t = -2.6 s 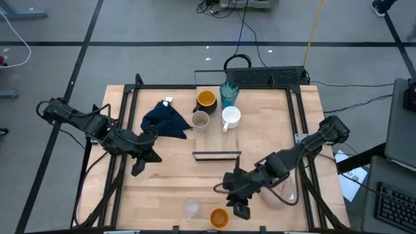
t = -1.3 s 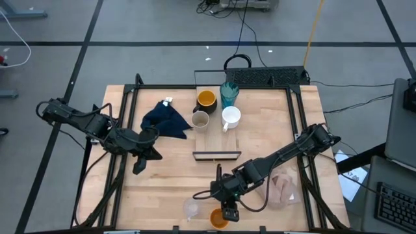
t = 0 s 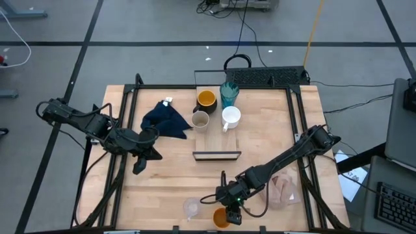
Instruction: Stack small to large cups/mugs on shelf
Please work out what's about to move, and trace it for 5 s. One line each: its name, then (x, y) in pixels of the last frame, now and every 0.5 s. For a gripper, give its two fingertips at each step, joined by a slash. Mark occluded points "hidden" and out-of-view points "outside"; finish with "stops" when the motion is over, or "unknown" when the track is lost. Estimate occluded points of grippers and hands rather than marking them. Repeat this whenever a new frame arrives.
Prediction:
orange plastic cup: (222, 218) (224, 220) (221, 210) (212, 188) (202, 178) (198, 177) (194, 175) (191, 171) (189, 174) (187, 173) (185, 167)
robot's left gripper: (162, 158)/(162, 158) (162, 159)/(162, 160) (163, 155)/(163, 157) (171, 156)/(167, 167) (175, 165)/(171, 175) (181, 172)/(175, 181) (185, 176)/(181, 184) (189, 177)/(184, 184) (184, 183)/(178, 189) stops
robot's right gripper: (227, 217)/(228, 210) (228, 214)/(228, 213) (222, 201)/(222, 201) (216, 175)/(216, 174) (206, 168)/(206, 168) (196, 168)/(196, 168) (195, 163)/(195, 163) (194, 162)/(194, 162) (193, 170)/(193, 170) (190, 163)/(190, 163) (186, 156)/(186, 156)

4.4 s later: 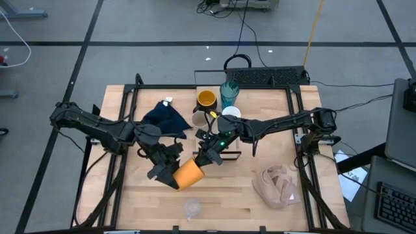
orange plastic cup: (188, 174) (185, 168) (185, 168) (187, 173) (189, 177) (186, 179) (185, 179) (185, 179) (185, 178) (185, 177) (187, 159)
robot's right gripper: (191, 165)/(191, 165) (185, 155)/(185, 155) (191, 163)/(191, 163) (194, 170)/(194, 170) (192, 168)/(192, 168) (188, 173)/(188, 173) (187, 170)/(187, 170) (186, 168)/(186, 168) (185, 164)/(185, 164) (188, 162)/(186, 161) (199, 147)/(196, 147)

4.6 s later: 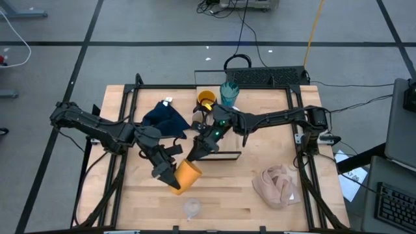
orange plastic cup: (185, 177) (188, 155) (190, 133) (191, 125) (190, 126) (188, 130) (189, 135) (192, 137) (194, 139) (196, 140) (202, 142)
robot's left gripper: (181, 185)/(179, 189) (189, 175)/(186, 181) (194, 137)/(190, 148) (193, 121)/(193, 134) (195, 124)/(194, 135) (193, 131)/(191, 142) (191, 134)/(189, 145) (196, 141)/(195, 151) (197, 139)/(197, 150) (198, 142)/(198, 152) (203, 145)/(202, 155)
robot's right gripper: (190, 160)/(188, 159) (202, 142)/(199, 141) (230, 118)/(227, 116) (238, 111)/(237, 110) stops

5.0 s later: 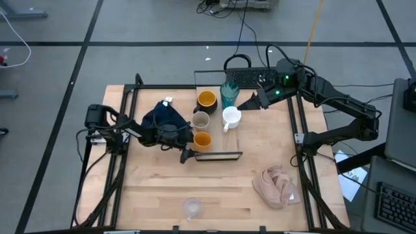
robot's left gripper: (203, 145)/(202, 155) (204, 143)/(204, 154) (204, 143)/(204, 154) (204, 139)/(204, 153) (203, 140)/(203, 154) (202, 141)/(202, 155) (202, 142)/(202, 155) (202, 143)/(201, 156) (199, 142)/(197, 156) (196, 140)/(196, 154) (194, 143)/(194, 157)

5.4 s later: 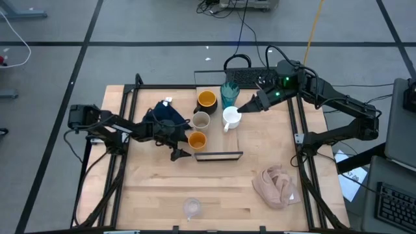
robot's left gripper: (191, 143)/(192, 156) (188, 143)/(189, 151) (190, 146)/(190, 147) (191, 147)/(191, 147) (193, 147)/(193, 147) (194, 146)/(194, 146) (193, 146)/(193, 146) (184, 164)/(184, 164) (174, 163)/(172, 164) (173, 178)/(170, 183) (183, 182)/(184, 187)
robot's right gripper: (238, 111)/(238, 111) (238, 111)/(239, 112) (238, 111)/(239, 112) (238, 111)/(239, 112) (238, 111)/(238, 112) (238, 114)/(238, 115) (238, 115)/(238, 116) (239, 116)/(238, 114) (229, 123)/(227, 120) (226, 150)/(223, 146) (233, 179)/(228, 171)

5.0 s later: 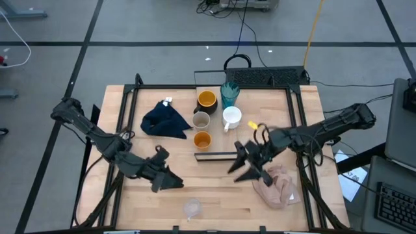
clear plastic measuring cup: (192, 208) (192, 208) (192, 208) (192, 208) (192, 208) (193, 209) (194, 209) (200, 205) (218, 192) (229, 177) (231, 171)
robot's left gripper: (183, 182)/(184, 187) (178, 201)/(183, 204) (179, 193)/(183, 195) (184, 196)/(188, 199) (185, 200)/(189, 203) (184, 201)/(188, 204) (185, 200)/(189, 203) (192, 195)/(192, 195) (210, 189)/(210, 189) (222, 175)/(222, 175) (224, 169)/(224, 169)
robot's right gripper: (233, 179)/(228, 171) (237, 189)/(231, 181) (242, 197)/(236, 189) (242, 197)/(237, 189) (243, 196)/(238, 188) (242, 195)/(238, 187) (242, 195)/(238, 187) (242, 195)/(238, 187) (240, 196)/(236, 189) (239, 191)/(234, 181) (236, 185)/(231, 174)

